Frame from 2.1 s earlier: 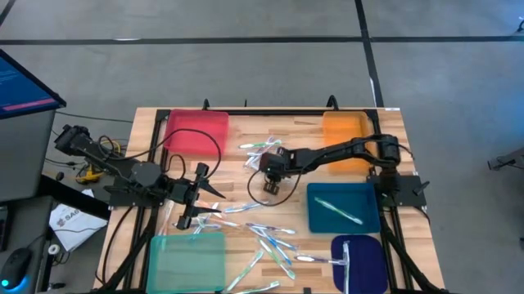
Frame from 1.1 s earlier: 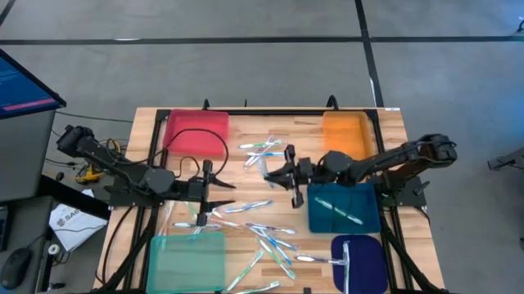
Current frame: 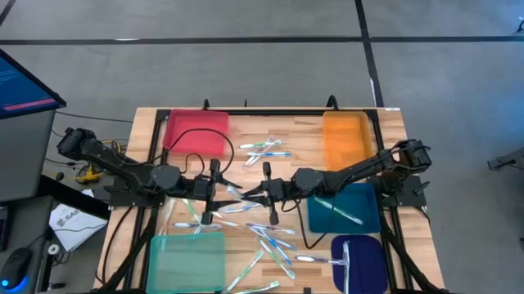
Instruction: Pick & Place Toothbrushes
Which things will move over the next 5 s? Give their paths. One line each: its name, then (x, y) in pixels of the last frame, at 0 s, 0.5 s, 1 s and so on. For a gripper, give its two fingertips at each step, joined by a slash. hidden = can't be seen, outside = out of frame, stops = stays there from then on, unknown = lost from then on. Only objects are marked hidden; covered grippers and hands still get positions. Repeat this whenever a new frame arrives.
wrapped light blue toothbrush: (239, 194) (237, 194) (237, 194) (228, 194) (218, 194) (205, 210) (189, 226) (188, 234) (190, 237) (192, 240) (192, 241)
robot's left gripper: (243, 189)/(241, 202) (243, 194)/(243, 199) (242, 196)/(242, 197) (230, 188)/(230, 189) (224, 195)/(224, 196) (208, 221)/(208, 221) (190, 234)/(190, 235) (192, 244)/(192, 244) (193, 238)/(193, 238) (197, 236)/(197, 242) (200, 235)/(199, 243)
robot's right gripper: (241, 196)/(241, 196) (241, 196)/(241, 196) (241, 200)/(241, 193) (245, 207)/(243, 188) (259, 211)/(256, 192) (262, 213)/(258, 194) stops

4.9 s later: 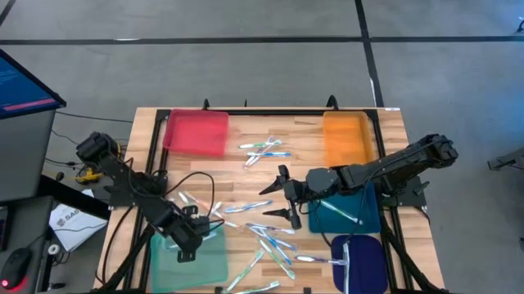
robot's left gripper: (199, 235)/(198, 244) (203, 235)/(203, 243) (217, 243)/(212, 252) (198, 217)/(192, 228) (218, 213)/(214, 224) (224, 223)/(219, 234) (218, 234)/(212, 245) (220, 232)/(214, 243) (223, 227)/(218, 237) (228, 220)/(223, 230) (228, 220)/(223, 230)
robot's right gripper: (263, 214)/(260, 195) (262, 212)/(259, 194) (262, 212)/(259, 194) (263, 213)/(260, 194) (260, 209)/(257, 191) (259, 209)/(256, 190) (258, 206)/(255, 186) (261, 212)/(258, 194) (255, 224)/(253, 208) (264, 232)/(263, 218) (268, 234)/(267, 219)

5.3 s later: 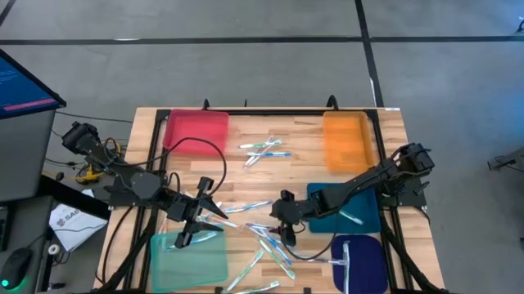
wrapped purple toothbrush: (271, 228) (271, 228) (271, 228) (271, 227) (271, 226) (271, 224) (272, 221) (267, 203) (268, 183) (258, 193) (254, 198)
robot's left gripper: (228, 220)/(224, 230) (228, 219)/(224, 230) (228, 220)/(223, 230) (228, 220)/(223, 230) (228, 219)/(223, 230) (228, 220)/(223, 230) (228, 220)/(223, 230) (228, 219)/(224, 230) (228, 220)/(223, 230) (239, 197)/(236, 208) (238, 196)/(235, 207)
robot's right gripper: (270, 231)/(270, 216) (274, 229)/(275, 215) (275, 232)/(277, 218) (279, 235)/(281, 220) (274, 232)/(277, 218) (273, 229)/(275, 217) (274, 222)/(274, 221) (268, 205)/(269, 203) (272, 186)/(272, 185) (263, 202)/(263, 201) (252, 200)/(252, 199)

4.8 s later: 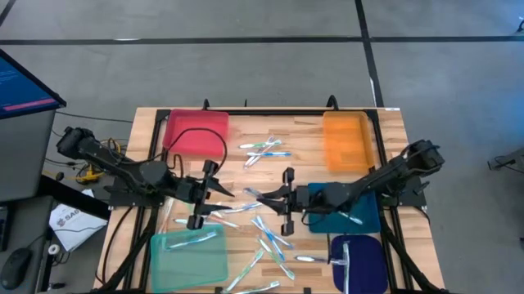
wrapped purple toothbrush: (258, 196) (249, 202) (248, 202) (246, 196) (245, 192) (245, 192) (241, 184) (234, 175) (226, 159) (210, 119) (203, 125)
robot's left gripper: (235, 196)/(233, 206) (244, 193)/(241, 203) (246, 188)/(242, 205) (245, 186)/(240, 206) (252, 188)/(249, 205) (251, 187)/(249, 198) (251, 192)/(251, 194) (244, 188)/(244, 189) (232, 150)/(233, 151) (217, 119)/(217, 120) (204, 128)/(205, 129)
robot's right gripper: (257, 198)/(257, 197) (248, 204)/(248, 203) (247, 205)/(247, 204) (246, 196)/(246, 194) (246, 195)/(246, 194) (247, 193)/(247, 192) (246, 194)/(247, 192) (247, 197)/(248, 192) (245, 195)/(249, 184) stops

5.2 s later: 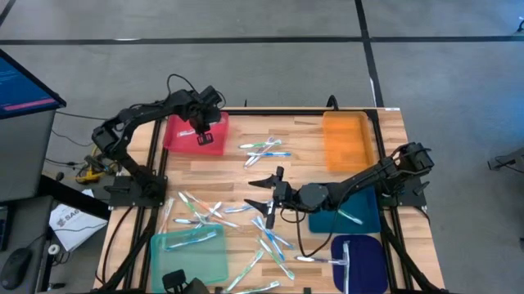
wrapped purple toothbrush: (201, 127) (199, 132) (198, 137) stops
robot's left gripper: (203, 128)/(204, 129) (204, 132)/(204, 133) (200, 136)/(201, 137) (198, 131)/(201, 136) (206, 114)/(209, 121) (234, 134)/(234, 140) (222, 160)/(217, 168) (229, 165)/(224, 173) (236, 139)/(239, 144) stops
robot's right gripper: (244, 199)/(249, 183) (244, 199)/(249, 183) (244, 199)/(249, 183) (245, 199)/(249, 184) (245, 200)/(249, 185) (245, 200)/(249, 185) (246, 194)/(250, 179) (256, 202)/(259, 185) stops

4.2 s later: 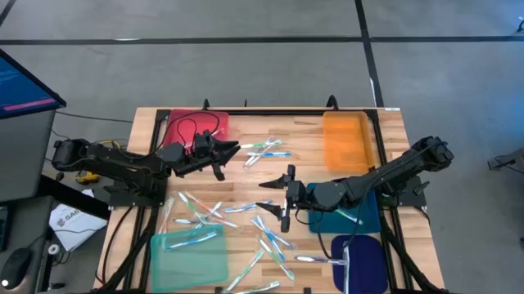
robot's left gripper: (239, 143)/(241, 147) (238, 142)/(240, 145) (238, 142)/(240, 145) (239, 142)/(240, 145) (240, 146)/(241, 149) (240, 146)/(241, 149) (240, 147)/(241, 150) (242, 160)/(242, 164) (229, 177)/(227, 182) (201, 193)/(197, 198) (203, 192)/(199, 197)
robot's right gripper: (256, 203)/(259, 185) (256, 203)/(259, 186) (256, 203)/(259, 186) (256, 203)/(259, 186) (256, 203)/(259, 186) (256, 203)/(260, 186) (257, 204)/(260, 187) (261, 213)/(263, 198) (266, 232)/(265, 215) (263, 225)/(263, 209) (263, 225)/(263, 208)

